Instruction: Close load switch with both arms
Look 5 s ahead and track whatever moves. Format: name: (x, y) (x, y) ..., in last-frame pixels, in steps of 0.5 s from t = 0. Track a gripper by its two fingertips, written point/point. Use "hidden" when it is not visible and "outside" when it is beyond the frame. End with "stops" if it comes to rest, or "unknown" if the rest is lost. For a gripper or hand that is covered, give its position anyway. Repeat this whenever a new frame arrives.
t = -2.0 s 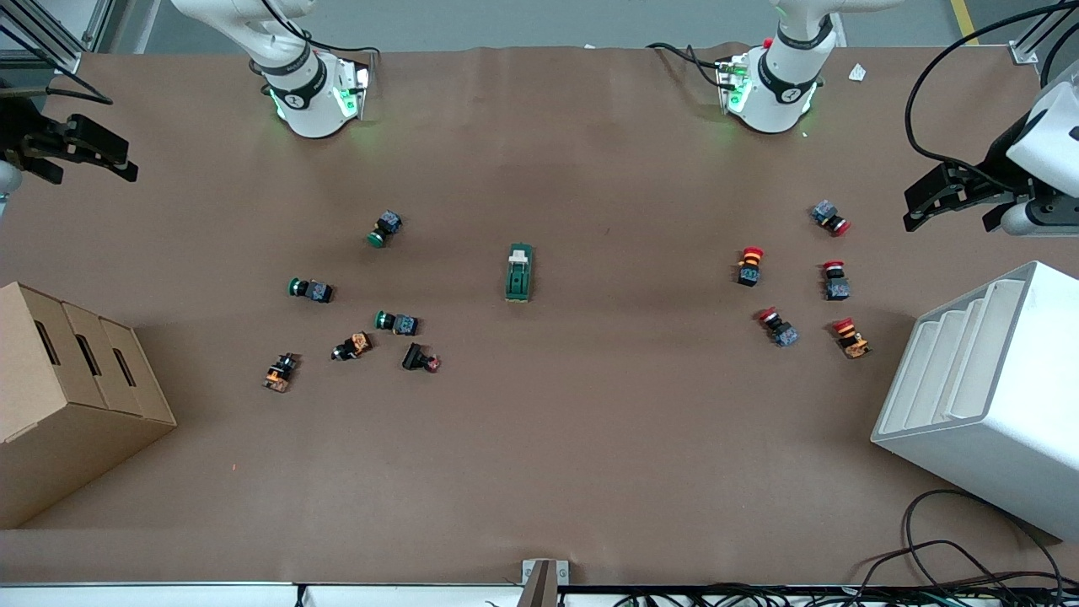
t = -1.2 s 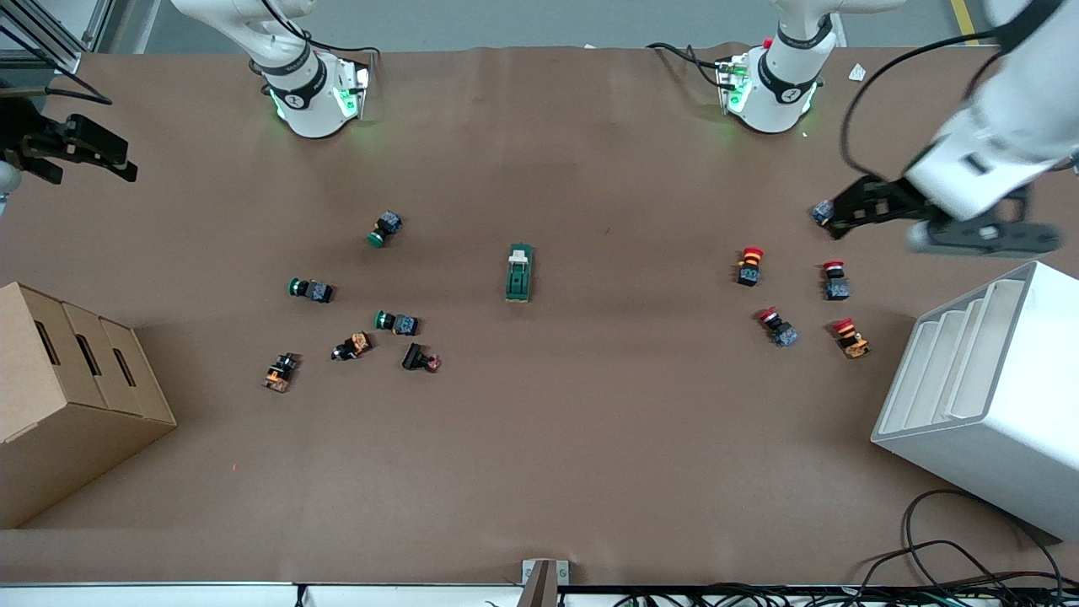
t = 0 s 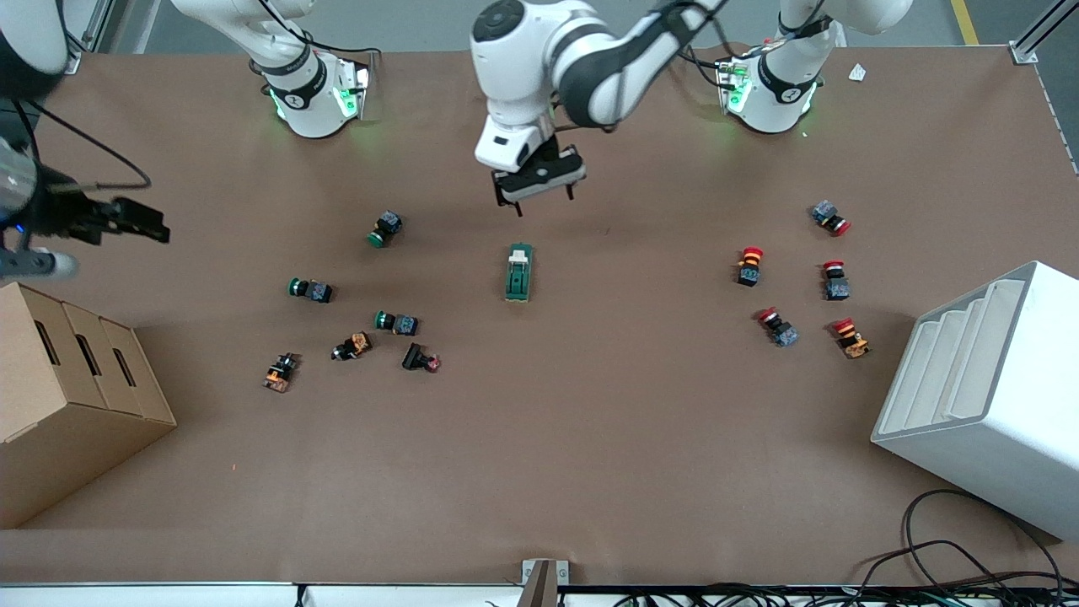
robot's left gripper: (519, 213)/(566, 197) (495, 223)/(536, 211) (493, 241)/(532, 238) (502, 246)/(541, 249) (506, 252)/(545, 255) stops
robot's right gripper: (102, 239)/(165, 237) (182, 267)/(240, 273) (338, 271)/(384, 291) (459, 284)/(495, 311) (506, 268)/(538, 292) (508, 251)/(540, 275) (517, 245)/(550, 267) (521, 248)/(554, 271) (521, 258)/(554, 282) (516, 291)/(549, 315) (514, 294)/(549, 315)

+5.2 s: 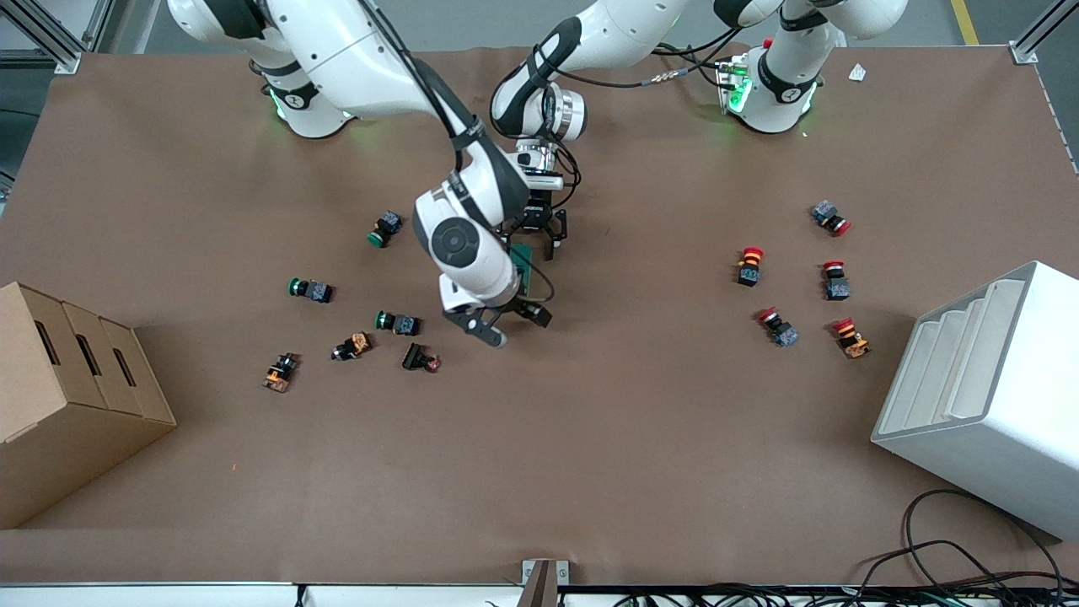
robot's left gripper: (509, 257)/(549, 260) (509, 257)/(549, 260) (509, 259)/(550, 261) (509, 259)/(550, 262) (510, 261)/(550, 263) (509, 261)/(550, 263) (505, 262)/(546, 262) (484, 258)/(526, 251) (492, 254)/(540, 243) (532, 263)/(589, 252) (603, 270)/(666, 258)
robot's right gripper: (503, 301)/(539, 321) (363, 322)/(410, 333) (147, 289)/(205, 291) (47, 259)/(113, 265) (65, 261)/(130, 267) (71, 242)/(135, 248) (68, 212)/(131, 219) (81, 190)/(147, 194) (57, 176)/(122, 183) (62, 181)/(127, 187) (73, 183)/(139, 187)

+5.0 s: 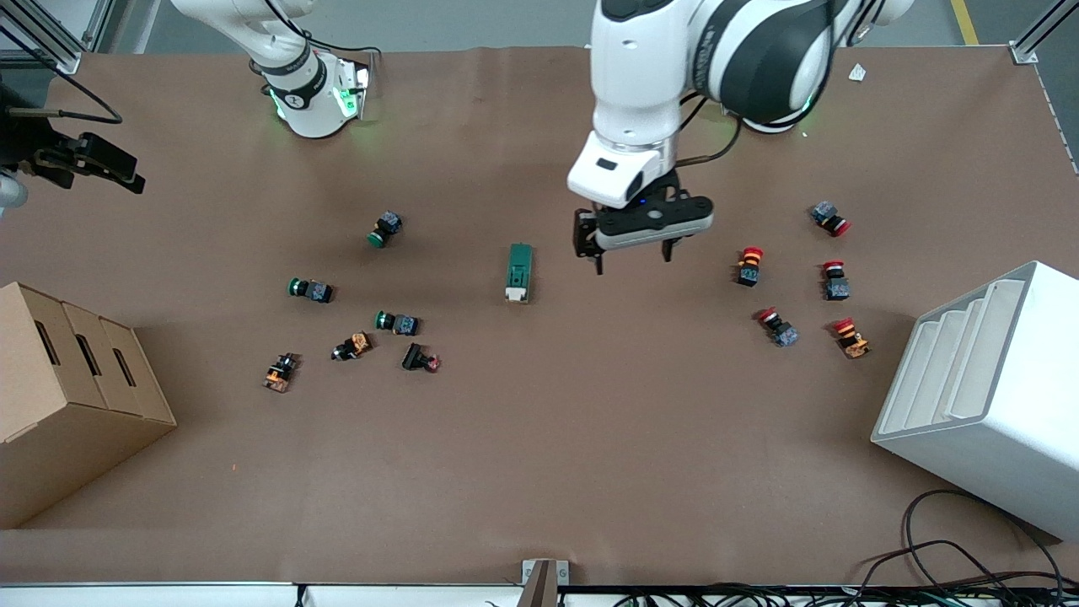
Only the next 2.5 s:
robot's left gripper: (602, 270)/(664, 258) (696, 276)/(764, 264) (805, 263)/(880, 256) (866, 241)/(943, 239) (897, 207)/(969, 210) (907, 190)/(978, 190)

